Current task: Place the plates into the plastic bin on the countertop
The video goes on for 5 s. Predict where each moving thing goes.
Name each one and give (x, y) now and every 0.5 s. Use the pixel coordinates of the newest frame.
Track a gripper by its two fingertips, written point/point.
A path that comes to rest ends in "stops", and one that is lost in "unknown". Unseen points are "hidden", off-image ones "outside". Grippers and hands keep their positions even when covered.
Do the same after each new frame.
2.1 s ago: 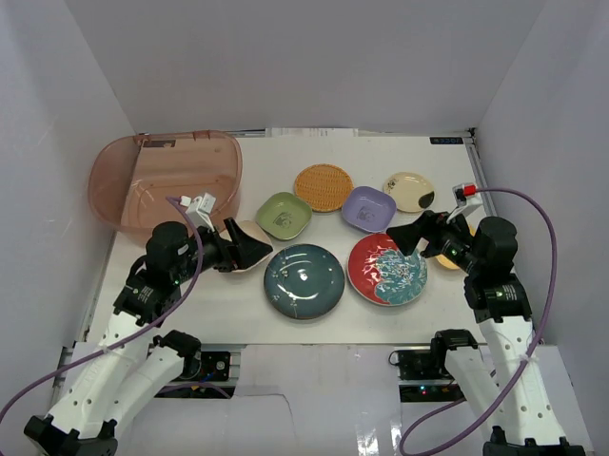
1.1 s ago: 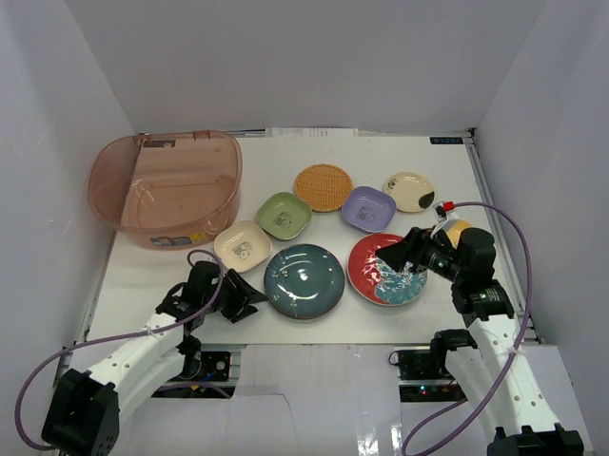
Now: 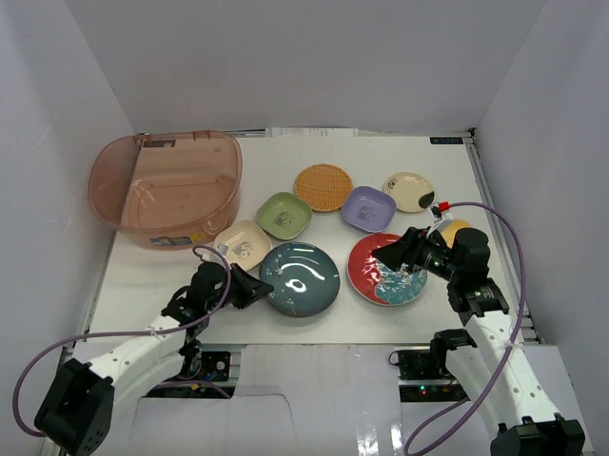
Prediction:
dark teal round plate: (300, 279) (270, 189) (208, 159) (184, 174) (184, 189) (184, 201) stops
red and teal floral plate: (387, 269) (387, 269) (387, 269) (387, 269) (387, 269) (387, 269) (385, 268) (376, 263) (368, 261) (352, 258) (340, 246)
robot's left gripper: (272, 287)/(273, 287) (261, 190)/(261, 190) (169, 182)/(170, 180) (161, 188)/(162, 187) (156, 208)/(169, 187) (150, 188)/(166, 164) (224, 178)/(242, 168) (273, 246)/(284, 247) (276, 251)/(288, 249) (290, 264)/(306, 259) (308, 256)/(308, 256)
robot's right gripper: (373, 251)/(386, 249) (373, 248)/(387, 246) (369, 252)/(383, 249) (370, 254)/(384, 251) (377, 253)/(395, 254) (410, 263)/(432, 277) (404, 279)/(419, 294) (400, 278)/(403, 283) (403, 274)/(403, 274) (384, 257)/(384, 257) (375, 250)/(376, 250)

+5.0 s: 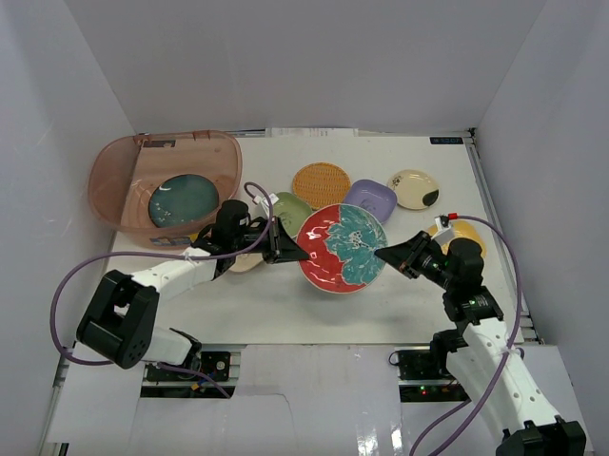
red and teal floral plate: (342, 248) (328, 225) (203, 146) (182, 192) (181, 193) (182, 199) stops
robot's left gripper: (308, 257)/(308, 257) (296, 234)/(296, 234) (186, 172)/(186, 172) (170, 209)/(170, 209) (160, 213)/(172, 194) (159, 206)/(177, 183) (190, 181)/(212, 164) (273, 215)/(291, 212) (276, 221)/(293, 220) (273, 221)/(291, 217) (283, 203)/(298, 195)
robot's right gripper: (376, 250)/(376, 250) (367, 241)/(376, 248) (366, 246)/(376, 250) (364, 248)/(379, 251) (365, 238)/(375, 243) (348, 203)/(357, 204) (335, 164)/(351, 160) (338, 173)/(349, 172) (335, 176)/(337, 177) (350, 159)/(350, 159) (359, 142)/(359, 142)

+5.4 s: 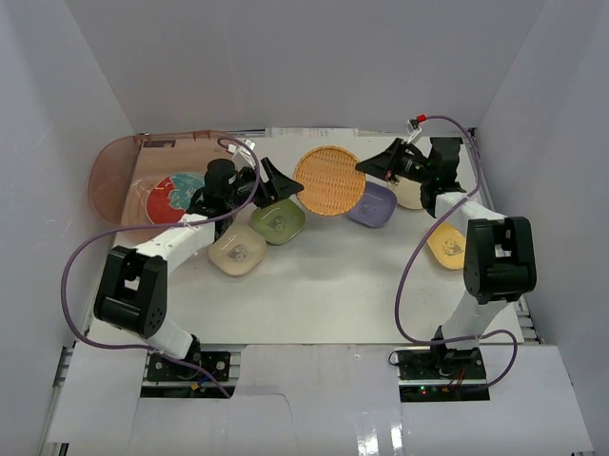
orange woven plate: (329, 180) (314, 176) (205, 167) (178, 186) (180, 191) (179, 199) stops
cream round plate with dark patch: (413, 189) (413, 189) (413, 189) (413, 189) (413, 189) (413, 189) (413, 189) (435, 161) (375, 176) (318, 175) (239, 155)
robot's left gripper: (290, 194)/(303, 187) (297, 188)/(297, 188) (170, 158)/(170, 158) (170, 202)/(170, 202) (159, 204)/(174, 180) (161, 176)/(179, 153) (197, 176)/(216, 159) (278, 183)/(299, 175) (314, 184)/(334, 179) (327, 190)/(327, 190) (187, 156)/(187, 156)
robot's right gripper: (356, 165)/(356, 165) (349, 173)/(352, 176) (356, 174)/(364, 176) (389, 174)/(402, 179) (436, 187)/(449, 198) (432, 196)/(444, 208) (433, 197)/(435, 199) (455, 172)/(455, 172) (399, 180)/(399, 180) (365, 188)/(368, 190) (355, 208)/(368, 210)

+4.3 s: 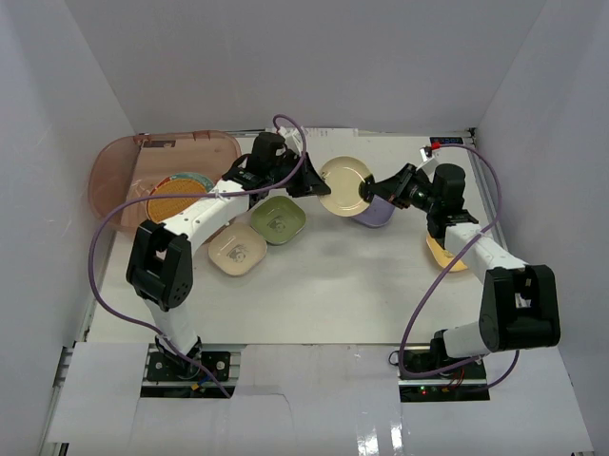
cream round plate with dark patch: (345, 186) (255, 148) (204, 174) (181, 191) (179, 199) stops
beige square dish: (237, 249) (237, 249) (237, 249) (237, 249) (237, 249) (237, 249) (237, 249) (237, 249) (228, 259) hidden hidden
yellow square dish: (456, 246) (456, 246) (456, 246) (456, 246) (456, 246) (456, 246) (455, 246) (450, 254) (436, 249) (413, 245) (392, 244)
robot's left gripper: (328, 191)/(328, 190) (243, 159)/(243, 159) (170, 180)/(170, 180) (166, 210)/(184, 187) (172, 183)/(194, 163) (263, 223)/(286, 222) (238, 257)/(264, 258) (240, 264)/(263, 267) (251, 269)/(251, 269) (260, 214)/(260, 214) (208, 166)/(208, 166)
robot's right gripper: (369, 186)/(369, 186) (355, 199)/(368, 203) (352, 230)/(367, 232) (356, 236)/(372, 236) (364, 237)/(381, 239) (416, 224)/(428, 228) (427, 247)/(446, 253) (422, 252)/(424, 253) (408, 243)/(408, 243) (392, 240)/(392, 240) (371, 246)/(371, 246)

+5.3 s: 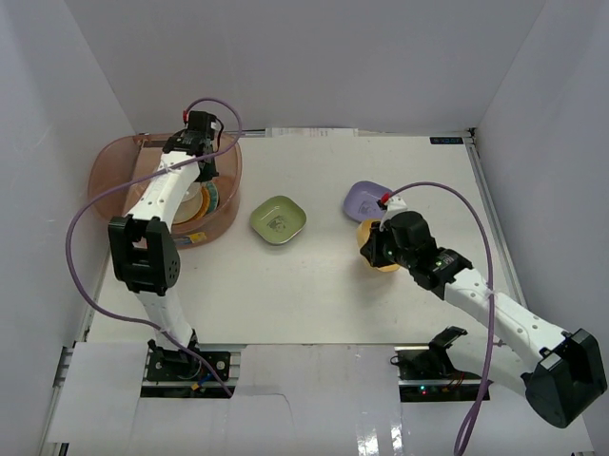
beige square dish: (181, 182) (176, 196) stops
yellow square dish: (383, 245) (358, 237) (301, 191) (284, 198) (283, 207) (285, 207) (237, 158) (177, 176) (177, 196) stops
robot's left gripper: (201, 179)/(201, 179) (185, 197)/(213, 194) (181, 160)/(212, 148) (236, 201)/(253, 191) (259, 208)/(273, 201) (270, 212)/(271, 212) (211, 166)/(211, 166) (157, 193)/(158, 192) (149, 210)/(171, 194) (221, 173)/(243, 168) (281, 226)/(300, 228)
robot's right gripper: (362, 250)/(362, 250) (342, 246)/(342, 246) (283, 203)/(283, 203) (279, 225)/(279, 225) (278, 234)/(278, 234) (282, 238)/(284, 234) (300, 238)/(321, 211) (333, 240)/(357, 225) (349, 230)/(373, 223) (381, 209)/(401, 211) (389, 213)/(404, 217)

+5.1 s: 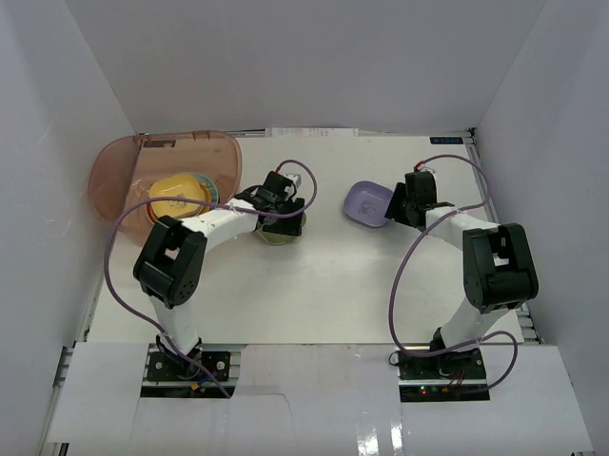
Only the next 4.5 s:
green square dish: (278, 219) (278, 213) (248, 198) (188, 183) (177, 194) stops
purple square dish: (370, 203) (372, 203) (364, 204) (345, 205) (317, 203) (314, 204) (312, 205) (290, 181) (221, 160) (183, 178)
robot's left gripper: (282, 231)/(300, 233) (294, 227)/(294, 227) (283, 153)/(283, 153) (195, 166)/(195, 166) (191, 187)/(209, 184) (230, 168)/(250, 164) (283, 211)/(295, 211) (287, 201)/(287, 201) (190, 164)/(190, 164) (158, 193)/(158, 193)
robot's right gripper: (389, 212)/(403, 217) (392, 213)/(393, 213) (402, 194)/(402, 194) (369, 202)/(369, 202) (340, 198)/(340, 198) (334, 200)/(334, 200) (336, 200)/(336, 200) (335, 201)/(343, 200) (338, 216)/(361, 212) (336, 235)/(358, 230)

